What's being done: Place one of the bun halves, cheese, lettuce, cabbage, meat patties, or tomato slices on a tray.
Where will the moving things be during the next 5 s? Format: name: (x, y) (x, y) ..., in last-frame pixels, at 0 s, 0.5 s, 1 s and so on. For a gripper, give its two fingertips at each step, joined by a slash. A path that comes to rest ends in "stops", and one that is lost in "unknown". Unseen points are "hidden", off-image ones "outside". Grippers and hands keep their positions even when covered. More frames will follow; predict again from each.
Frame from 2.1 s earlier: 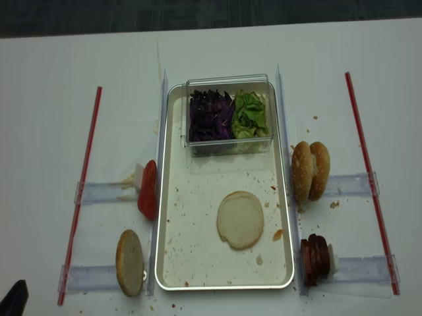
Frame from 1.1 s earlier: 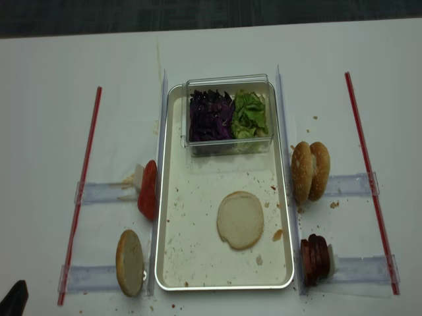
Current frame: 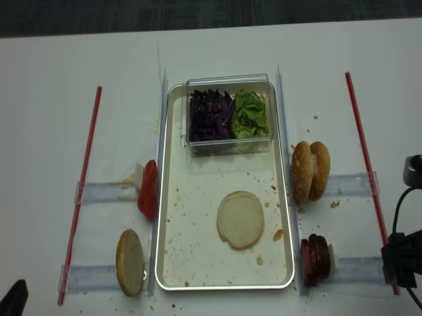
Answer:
right gripper: (387, 284)/(421, 282) (384, 260)/(421, 258) (371, 203)/(416, 201) (354, 139)/(398, 135) (342, 101)/(383, 97) (317, 90)/(357, 83) (273, 96)/(310, 81) (237, 115)/(272, 93) (236, 126)/(268, 104) (237, 132)/(266, 113) (242, 132)/(262, 120)

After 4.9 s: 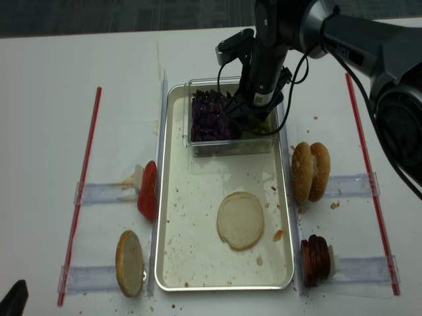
green lettuce leaf: (253, 118) (252, 118) (251, 102) (250, 85) (251, 81) (265, 144) (275, 173) (266, 186) (248, 206) (244, 214) (243, 220)
right gripper: (240, 133)/(264, 118) (249, 127)/(254, 123) (248, 108)/(254, 105) (248, 90)/(253, 87) (249, 85)/(254, 82) (266, 144)/(271, 141) (275, 171)/(280, 169) (264, 184)/(269, 181) (245, 203)/(250, 201) (241, 211)/(247, 208) (239, 217)/(246, 213)

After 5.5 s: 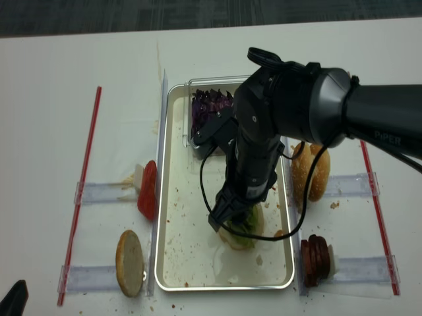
right gripper: (237, 223)/(245, 218) (232, 219)/(252, 205) (226, 215)/(260, 192) (233, 212)/(267, 187) (279, 175)/(319, 158) (324, 138)/(371, 129) (363, 111)/(414, 108) (363, 112)/(415, 112) (367, 145)/(418, 144) (381, 233)/(421, 232) outside

